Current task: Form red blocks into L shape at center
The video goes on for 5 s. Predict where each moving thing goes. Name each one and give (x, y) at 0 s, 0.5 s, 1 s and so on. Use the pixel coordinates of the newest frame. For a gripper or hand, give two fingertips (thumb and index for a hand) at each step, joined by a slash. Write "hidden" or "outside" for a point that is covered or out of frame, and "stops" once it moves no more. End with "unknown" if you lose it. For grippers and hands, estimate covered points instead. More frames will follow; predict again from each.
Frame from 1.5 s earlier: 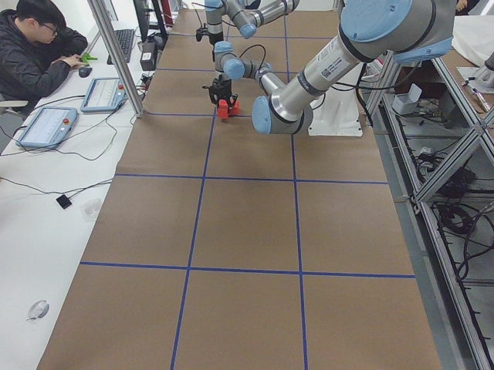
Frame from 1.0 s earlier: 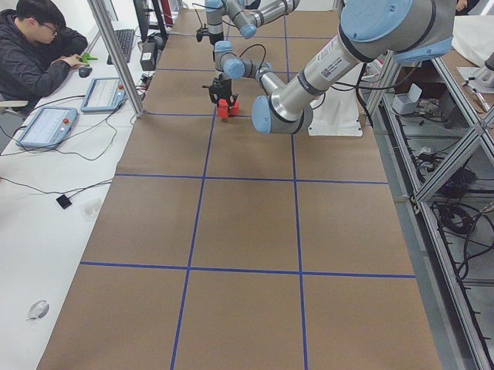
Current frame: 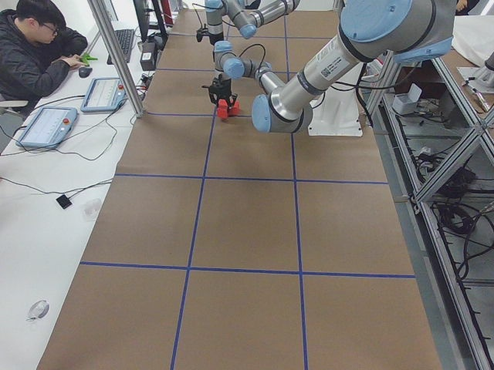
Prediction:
robot's left gripper: (228, 113)/(219, 111) (228, 113)/(219, 111) (228, 113)/(219, 111) (228, 113)/(219, 111) (228, 112)/(218, 110) (231, 111)/(215, 108) (229, 106)/(213, 102) (226, 105)/(210, 99) (199, 134)/(189, 124) (175, 179)/(173, 163) (171, 231)/(179, 209)
robot's right gripper: (219, 68)/(222, 59) (219, 68)/(222, 59) (219, 68)/(222, 59) (219, 68)/(222, 59) (219, 68)/(222, 59) (219, 68)/(222, 59) (218, 66)/(221, 58) (214, 60)/(216, 51) (210, 44)/(211, 36) (214, 26)/(214, 19) (224, 14)/(225, 8)

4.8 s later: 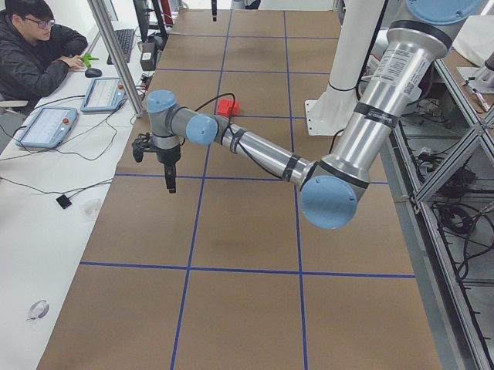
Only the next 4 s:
human hand on the right: (80, 57)/(84, 66) (82, 57)/(87, 65) (84, 56)/(90, 64) (83, 56)/(89, 63) (83, 55)/(87, 61) (82, 54)/(86, 60) (80, 52)/(84, 58) (79, 51)/(82, 57) (78, 50)/(81, 55)
robot's left gripper: (170, 213)/(174, 193) (177, 251)/(188, 227) (185, 268)/(195, 243) (187, 271)/(196, 245) (190, 274)/(199, 247) (195, 267)/(202, 240) stops
robot's right gripper: (221, 16)/(221, 10) (228, 13)/(229, 7) (236, 7)/(236, 2) (240, 4)/outside (245, 2)/outside stops

